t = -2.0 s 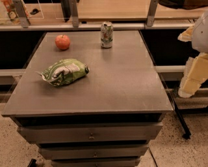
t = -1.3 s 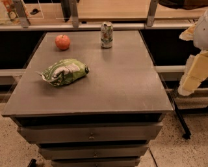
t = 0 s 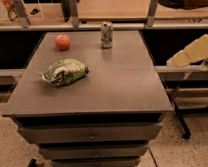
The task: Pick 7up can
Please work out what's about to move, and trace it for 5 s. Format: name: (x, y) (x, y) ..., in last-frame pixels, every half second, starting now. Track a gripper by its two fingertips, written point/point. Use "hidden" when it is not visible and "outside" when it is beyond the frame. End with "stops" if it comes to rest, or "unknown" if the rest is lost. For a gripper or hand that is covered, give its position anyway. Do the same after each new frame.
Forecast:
robot gripper: (168, 64)/(203, 40) (163, 49)/(202, 42) (156, 46)/(201, 51) (144, 45)/(191, 60) (125, 37)/(165, 65) (118, 33)/(158, 57) (110, 29)/(151, 50) (107, 33)/(141, 36) (106, 32)/(135, 29) (101, 31)/(128, 28) (97, 33)/(123, 28)

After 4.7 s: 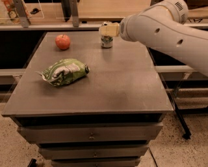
robot gripper: (99, 31)/(126, 27) (96, 33)/(122, 29) (93, 36)/(118, 30) (95, 39)/(119, 33) (95, 36)/(119, 31) (93, 32)/(117, 28) (91, 28)/(114, 22) (92, 22)/(110, 16) (97, 18)/(107, 11) (98, 18)/(110, 8) (97, 23)/(119, 5)

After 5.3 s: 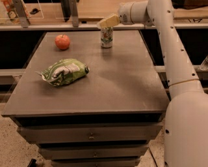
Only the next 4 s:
green and silver 7up can: (107, 35) (107, 35) (107, 35) (107, 35) (107, 35) (107, 34) (109, 34) (110, 34) (111, 30)
robot gripper: (98, 26)/(120, 5) (98, 29)/(121, 9) (98, 31)/(121, 14) (97, 33)/(119, 19) (97, 35)/(118, 23) (98, 36)/(115, 26) (104, 35)/(109, 29) (104, 34)/(110, 28) (106, 30)/(112, 24)

